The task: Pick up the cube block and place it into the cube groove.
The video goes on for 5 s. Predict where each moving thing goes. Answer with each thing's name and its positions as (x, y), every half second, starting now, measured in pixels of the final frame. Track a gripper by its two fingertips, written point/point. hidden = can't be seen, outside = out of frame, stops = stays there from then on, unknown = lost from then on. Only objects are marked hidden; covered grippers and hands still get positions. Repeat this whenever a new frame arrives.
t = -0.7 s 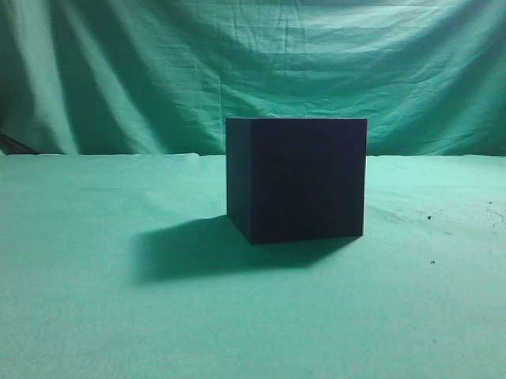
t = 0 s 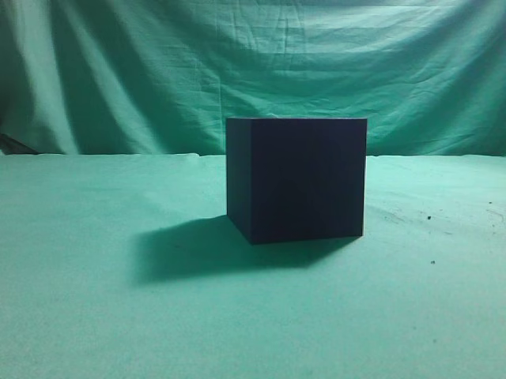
purple cube block: hidden hidden hidden hidden hidden hidden hidden hidden (378, 16) (288, 33) (296, 46)
robot gripper: outside outside outside outside outside outside outside outside outside (249, 14)/(331, 14) (254, 34)/(334, 33)

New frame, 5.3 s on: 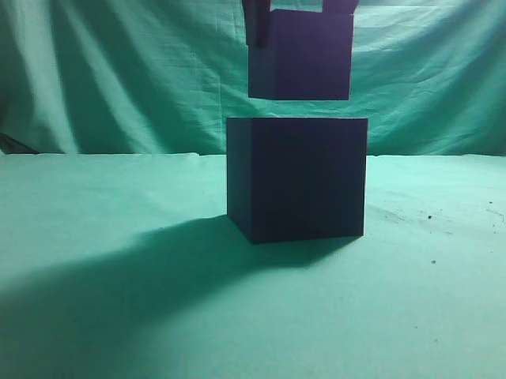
robot gripper: (257, 47)/(336, 46) (256, 67)/(338, 65) (249, 71)/(338, 70) (243, 75)/(338, 75) outside outside outside outside outside outside outside

